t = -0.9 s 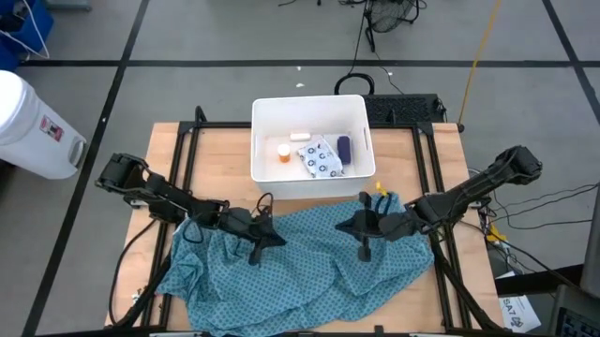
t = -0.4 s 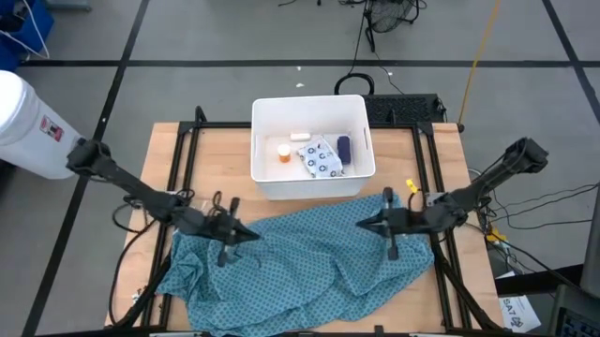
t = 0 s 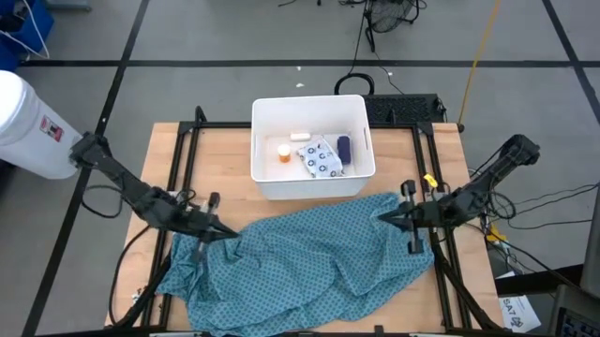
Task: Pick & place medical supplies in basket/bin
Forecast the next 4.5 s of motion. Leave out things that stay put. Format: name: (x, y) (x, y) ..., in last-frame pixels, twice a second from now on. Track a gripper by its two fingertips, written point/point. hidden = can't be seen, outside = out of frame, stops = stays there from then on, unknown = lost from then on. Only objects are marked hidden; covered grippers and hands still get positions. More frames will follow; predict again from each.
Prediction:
robot's left gripper: (240, 237)/(240, 237) (215, 231)/(215, 231) (206, 234)/(206, 235) (206, 240)/(206, 240) (210, 233)/(208, 237) stops
robot's right gripper: (378, 218)/(378, 218) (401, 204)/(401, 204) (398, 219)/(398, 219) (396, 238)/(396, 238) stops

